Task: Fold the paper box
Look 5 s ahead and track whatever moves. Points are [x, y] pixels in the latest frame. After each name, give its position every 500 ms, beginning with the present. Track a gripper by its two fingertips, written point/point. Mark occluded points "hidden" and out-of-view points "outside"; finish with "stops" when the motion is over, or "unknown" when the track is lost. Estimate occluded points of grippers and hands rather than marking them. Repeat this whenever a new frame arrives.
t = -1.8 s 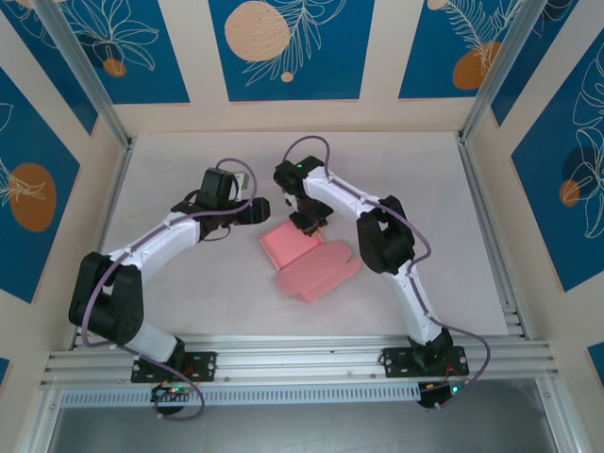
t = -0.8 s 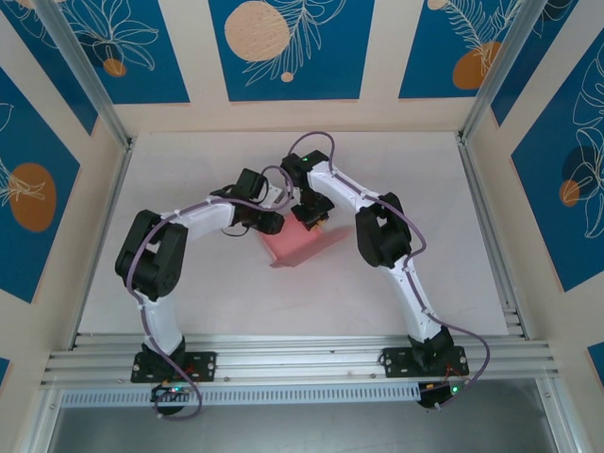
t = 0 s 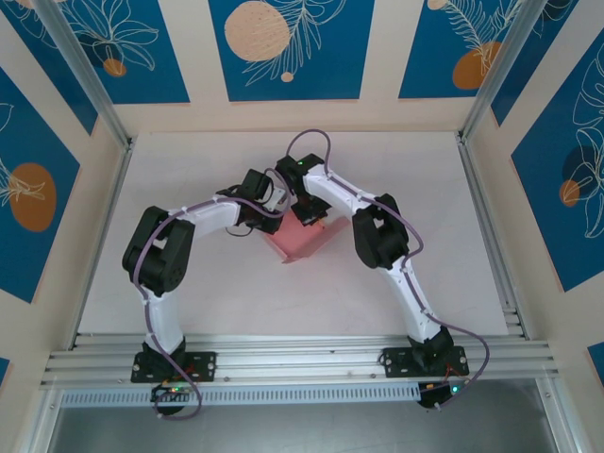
pink paper box: [301, 234] [302, 232] [306, 233] [303, 226] [300, 219] [297, 212] [295, 210] [293, 201] [276, 214] [272, 219] [273, 221]
robot's left gripper: [278, 225]/[278, 225] [277, 226]/[279, 227] [276, 226]/[280, 227] [271, 234]/[273, 234] [265, 236]/[268, 235] [260, 236]/[264, 235] [260, 237]/[265, 235] [248, 229]/[270, 220] [217, 186]/[240, 187] [239, 171]/[250, 183] [247, 185]/[250, 190]
robot's right gripper: [319, 220]/[320, 219] [314, 224]/[328, 216] [297, 202]/[320, 190] [336, 196]/[371, 197] [316, 220]/[346, 226] [310, 220]/[337, 225] [314, 218]/[327, 219] [316, 202]/[317, 202] [298, 204]/[298, 203] [293, 206]/[294, 205] [293, 207]/[294, 206]

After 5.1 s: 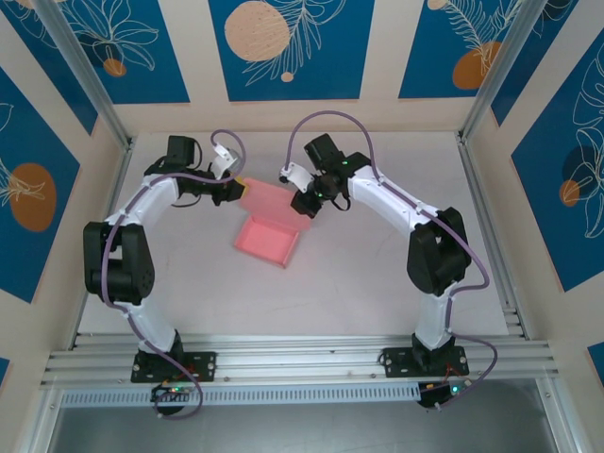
pink paper box: [273, 222] [279, 220] [285, 218] [285, 219] [284, 217] [282, 213] [280, 212] [279, 211] [278, 210] stops
robot's left gripper: [248, 187]/[250, 189] [256, 195]/[256, 195] [253, 194]/[253, 194] [254, 195]/[254, 195] [254, 195]/[254, 196] [245, 192]/[255, 201] [234, 197]/[245, 205] [241, 196]/[251, 203] [245, 187]/[253, 194] [234, 176]/[245, 186] [243, 182]/[249, 189]
robot's right gripper: [295, 207]/[295, 206] [301, 206]/[311, 195] [311, 203]/[323, 194] [307, 205]/[319, 197] [308, 201]/[316, 195] [309, 199]/[310, 199] [308, 198]/[309, 198] [307, 199]/[307, 199] stops

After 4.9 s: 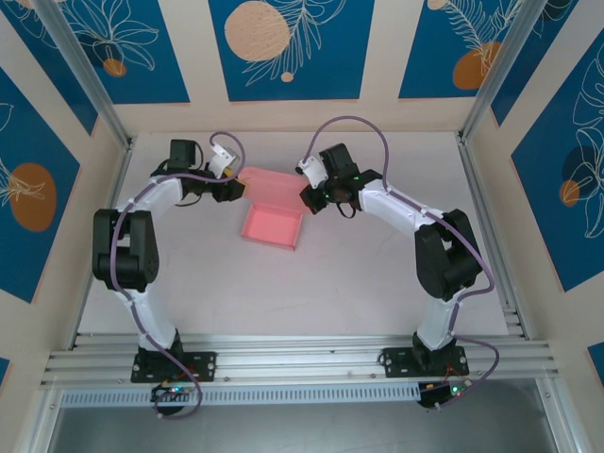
pink paper box: [276, 208] [277, 204] [280, 200] [284, 197] [284, 197] [282, 205] [281, 211] [281, 213] [282, 221] [283, 226] [282, 229]
robot's left gripper: [240, 179]/[248, 187] [253, 186]/[253, 186] [256, 192]/[256, 192] [259, 183]/[259, 183] [260, 186]/[260, 186] [259, 194]/[259, 194] [258, 201]/[258, 201] [258, 203]/[258, 203] [258, 211]/[261, 210] [233, 227]/[259, 224] [223, 197]/[251, 196]
robot's right gripper: [303, 196]/[304, 196] [304, 194]/[304, 194] [309, 189]/[311, 188] [309, 181]/[310, 181] [308, 184]/[309, 184] [307, 194]/[308, 193] [307, 201]/[308, 201] [307, 203]/[308, 203] [308, 206]/[309, 206] [310, 211]/[311, 211] [308, 214]/[309, 214]

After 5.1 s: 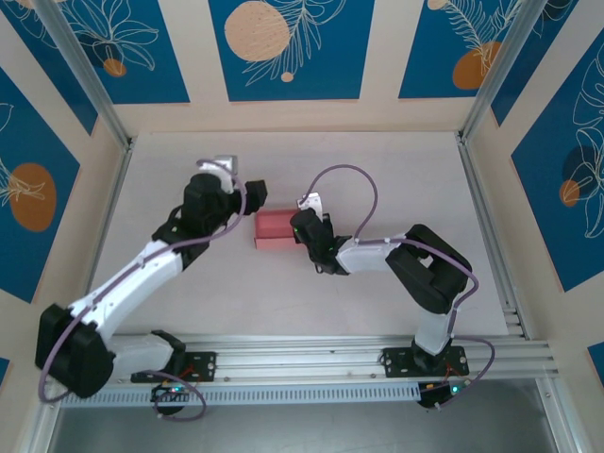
robot's left gripper: [236, 182]/[262, 183] [278, 204]/[287, 204] [280, 221]/[285, 221] [281, 221]/[286, 221] [279, 221]/[287, 220] [267, 210]/[277, 209] [247, 228]/[258, 227] [247, 227]/[252, 226] [248, 224]/[251, 223] [249, 223]/[252, 222] [236, 221]/[252, 219]
robot's right gripper: [307, 215]/[308, 215] [307, 222]/[310, 221] [306, 240]/[322, 234] [300, 253]/[325, 243] [310, 228]/[338, 224] [304, 235]/[326, 235] [303, 239]/[315, 239] [300, 235]/[318, 238] [296, 225]/[314, 233] [291, 223]/[300, 229] [295, 222]/[302, 229]

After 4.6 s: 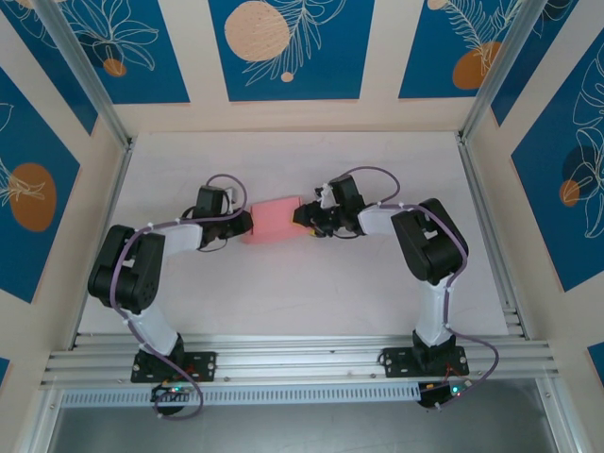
pink paper box: [277, 221] [282, 225] [288, 228] [294, 232] [292, 239] [289, 245] [287, 243] [284, 239] [283, 238] stops
robot's left gripper: [248, 223]/[251, 222] [234, 213]/[254, 214] [281, 231]/[292, 268] [281, 223]/[286, 249] [283, 231]/[285, 249] [278, 244]/[280, 261] [274, 239]/[279, 255] [274, 234]/[278, 249] [272, 232]/[277, 248] stops
robot's right gripper: [291, 221]/[299, 227] [297, 221]/[305, 228] [304, 219]/[311, 229] [307, 230]/[315, 241] [308, 231]/[322, 249] [336, 217]/[350, 233] [336, 241]/[346, 247] [313, 230]/[325, 233] [319, 230]/[331, 233] [322, 219]/[337, 214] [306, 213]/[321, 202]

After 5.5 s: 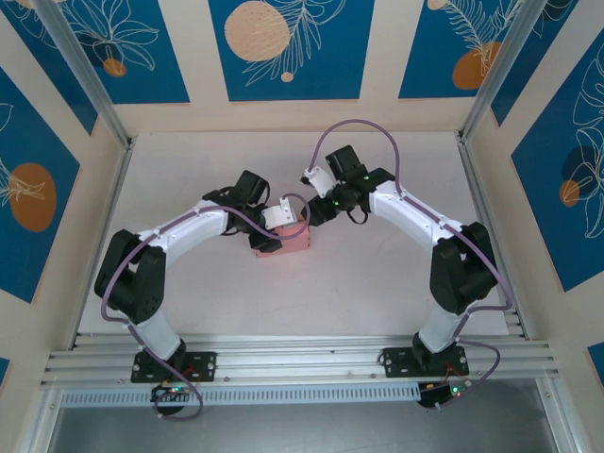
robot's right gripper: [306, 216]/[317, 206] [309, 215]/[314, 211] [310, 219]/[315, 215] [310, 222]/[312, 220] [307, 222]/[313, 218] [306, 221]/[317, 215] [307, 214]/[319, 208] [309, 206]/[319, 201] [307, 208]/[315, 203] stops

